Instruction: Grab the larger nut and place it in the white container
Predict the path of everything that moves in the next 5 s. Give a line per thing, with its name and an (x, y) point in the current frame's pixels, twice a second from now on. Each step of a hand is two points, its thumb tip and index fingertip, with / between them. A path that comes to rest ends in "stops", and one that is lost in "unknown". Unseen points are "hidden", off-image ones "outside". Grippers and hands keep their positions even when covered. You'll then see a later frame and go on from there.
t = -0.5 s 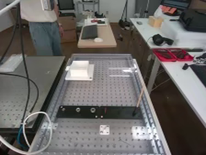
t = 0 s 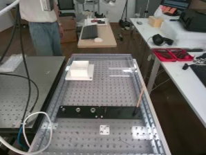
five-fingered robot hand: outside outside outside (77, 90)/(95, 87) (74, 101)/(84, 101) (75, 106)/(81, 106) (76, 107)/(81, 107) (76, 108)/(81, 108) stops

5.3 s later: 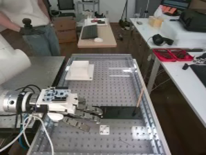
five-fingered robot hand: (77, 110)/(80, 110) (77, 110)/(80, 110) (79, 99)/(82, 99) (82, 78)/(86, 77) (85, 56)/(89, 56) (85, 62)/(89, 62) (85, 64)/(91, 62) (87, 49)/(99, 45) (85, 33)/(104, 25) (85, 31)/(105, 23) (89, 30)/(109, 21)

